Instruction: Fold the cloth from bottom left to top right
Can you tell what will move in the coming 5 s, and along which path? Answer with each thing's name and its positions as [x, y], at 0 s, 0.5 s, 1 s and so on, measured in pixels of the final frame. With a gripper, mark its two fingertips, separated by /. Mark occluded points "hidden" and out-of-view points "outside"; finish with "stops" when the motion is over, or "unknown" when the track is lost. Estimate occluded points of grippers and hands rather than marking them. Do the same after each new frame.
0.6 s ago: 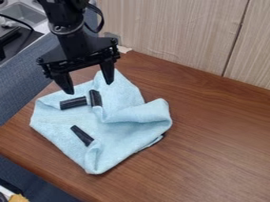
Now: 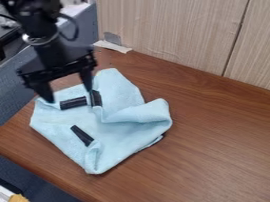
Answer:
light blue cloth with black strips: [102, 120] [102, 120] [102, 120] [102, 120] [104, 120] [110, 118] [121, 113] [123, 114] [126, 114] [121, 117] [118, 118]
black robot gripper: [51, 102]/[89, 91] [44, 114]/[74, 105] [37, 126]/[58, 119] [32, 135]/[46, 130] [38, 133]/[46, 131] [59, 109]/[66, 108] [108, 82]/[115, 81] [126, 97]/[132, 96] [143, 111]/[150, 111] [131, 109]/[151, 109] [123, 97]/[156, 97]

